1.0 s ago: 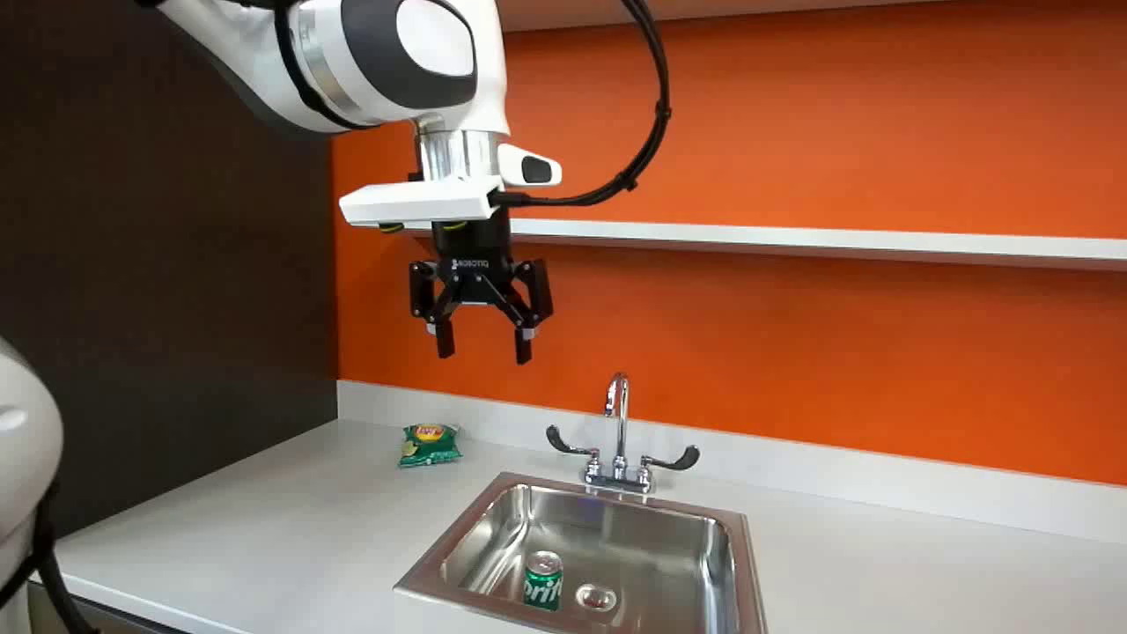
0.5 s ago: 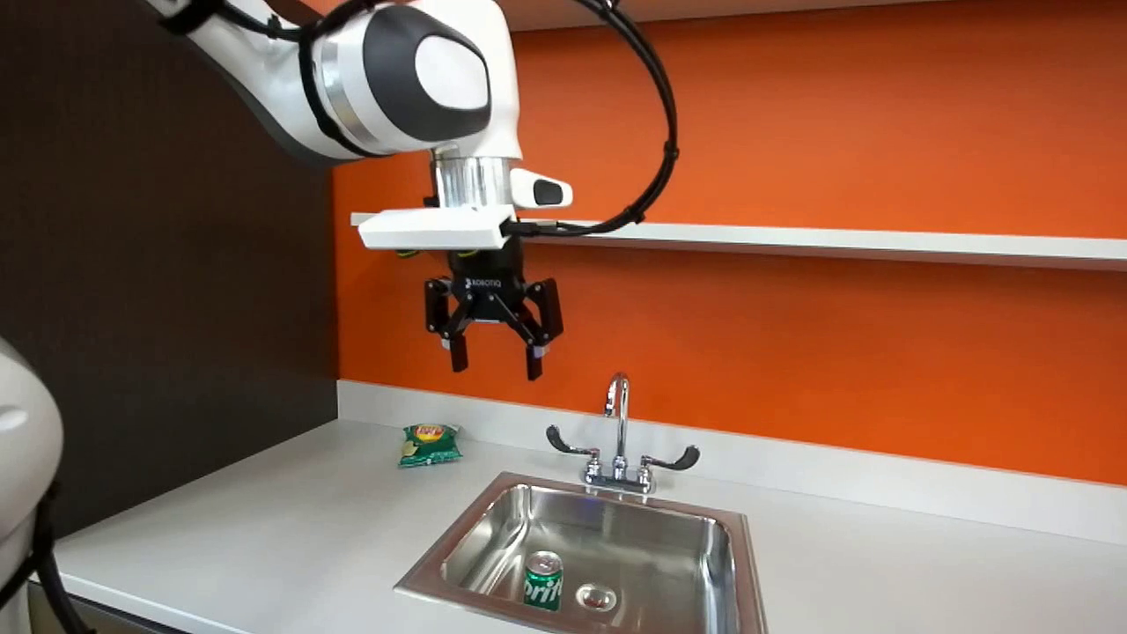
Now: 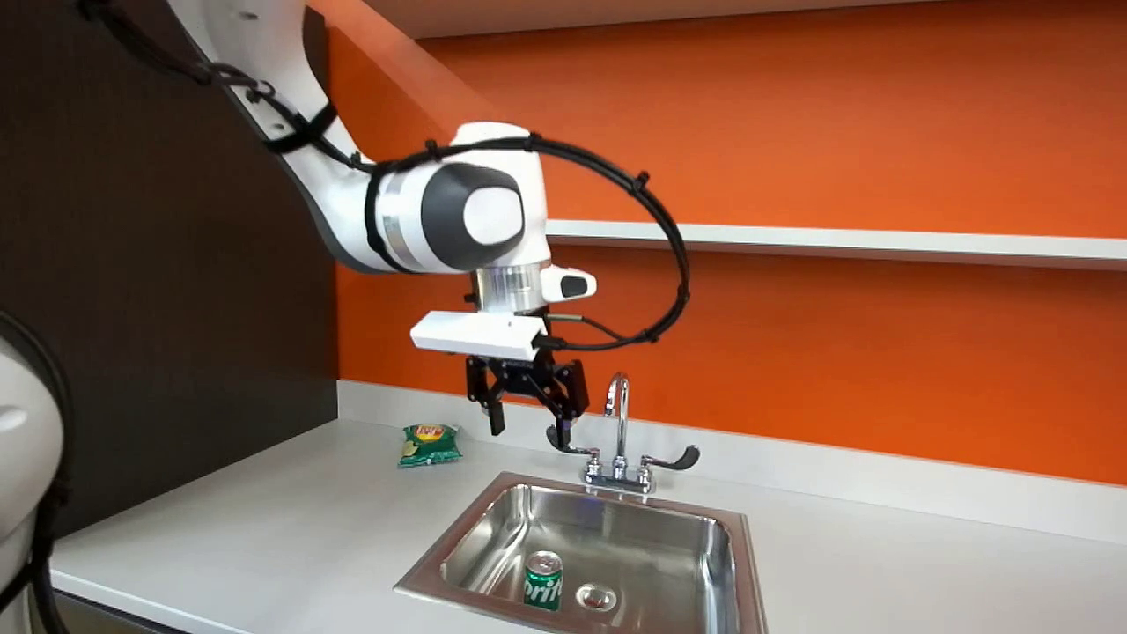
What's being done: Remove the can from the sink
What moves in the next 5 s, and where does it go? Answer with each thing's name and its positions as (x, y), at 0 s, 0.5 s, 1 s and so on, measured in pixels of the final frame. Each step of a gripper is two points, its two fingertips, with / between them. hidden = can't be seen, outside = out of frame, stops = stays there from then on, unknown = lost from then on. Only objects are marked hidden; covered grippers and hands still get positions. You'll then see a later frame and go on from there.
green Sprite can: (542, 583) (542, 583) (542, 583) (542, 583) (542, 583) (542, 583) (542, 583) (538, 579) (534, 551) (503, 506) (451, 506)
gripper: (564, 443)/(501, 434) (577, 515)/(521, 498) (578, 537)/(528, 518) (574, 560)/(527, 541) (570, 577)/(523, 558) (567, 582)/(520, 564) (563, 583)/(521, 567) (556, 581)/(526, 569) (553, 545)/(523, 535) (525, 495)/(493, 489) (478, 478)/(443, 475)

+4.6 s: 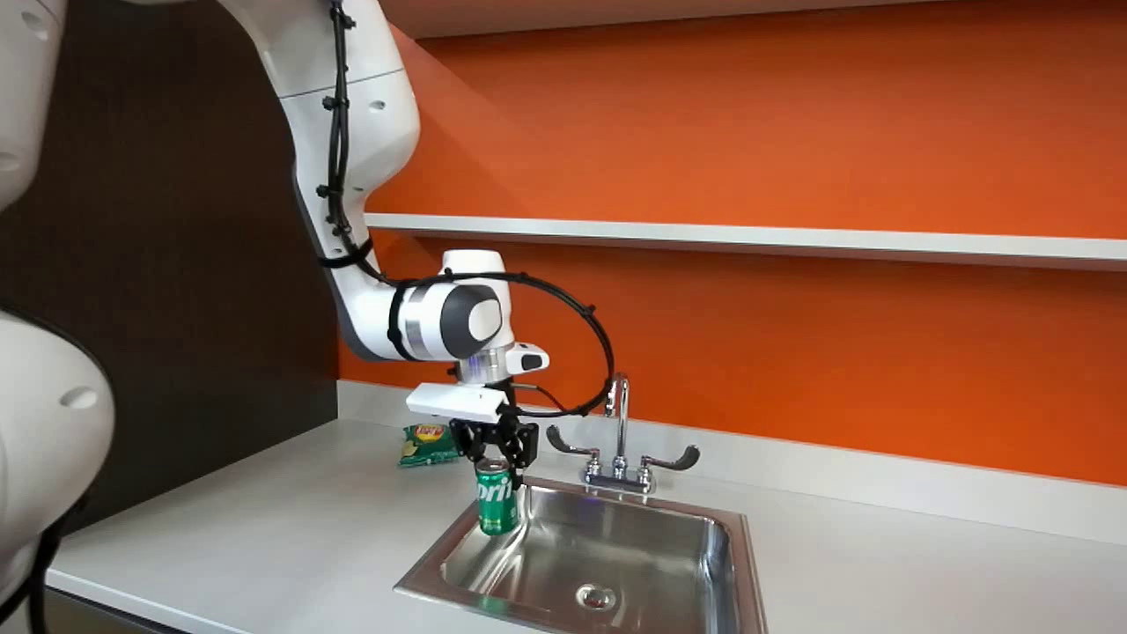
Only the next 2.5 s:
green Sprite can: (497, 497) (440, 508) (389, 519) (375, 525) stops
gripper: (518, 487)/(485, 482) (465, 483)/(430, 480) (411, 505)/(373, 504) (401, 508)/(361, 508) (410, 486)/(353, 486) (408, 445)/(352, 444)

